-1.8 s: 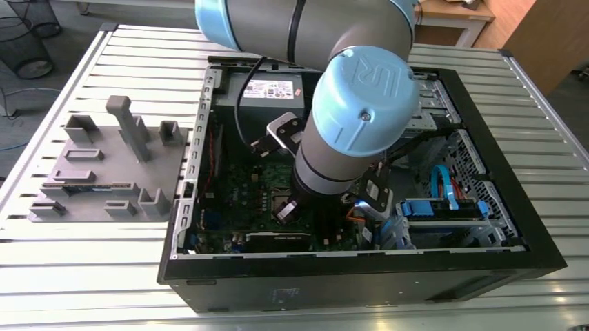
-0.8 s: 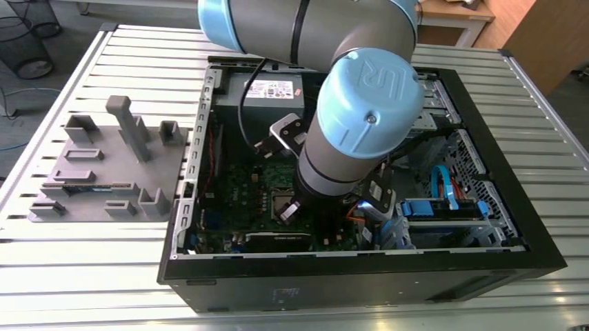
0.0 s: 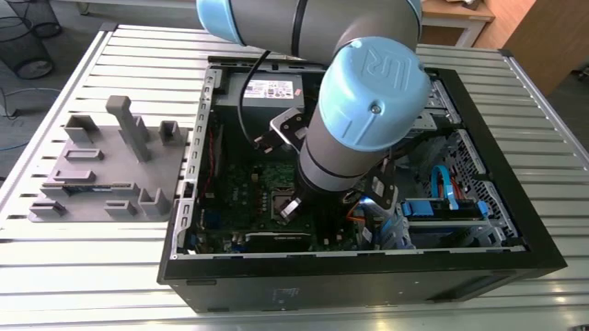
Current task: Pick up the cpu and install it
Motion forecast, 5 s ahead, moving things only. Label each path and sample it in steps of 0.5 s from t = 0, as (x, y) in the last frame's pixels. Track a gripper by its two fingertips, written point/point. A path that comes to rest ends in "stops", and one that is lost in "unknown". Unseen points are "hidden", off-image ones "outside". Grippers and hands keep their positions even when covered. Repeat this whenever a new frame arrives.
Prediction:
gripper: (309, 210)/(309, 210) (309, 208)/(309, 208) (309, 205)/(309, 205) (310, 202)/(310, 203) (310, 199)/(310, 199) (311, 195)/(310, 195) (311, 191)/(310, 191) (310, 187)/(310, 187) (309, 183)/(309, 183) stops

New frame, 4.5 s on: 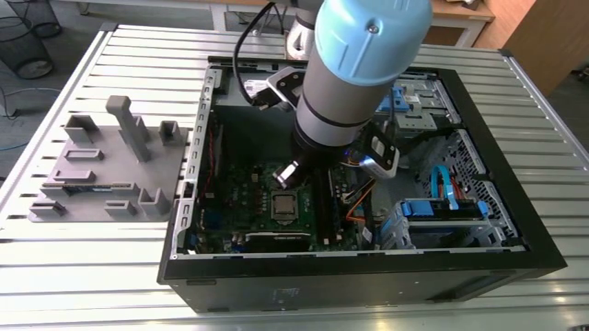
gripper: (306, 182)/(306, 182) (305, 183)/(304, 184) (304, 186)/(304, 186) (304, 189)/(304, 189) (304, 194)/(303, 194) (303, 200)/(303, 200) (303, 206)/(303, 207) (303, 208)/(303, 208) stops

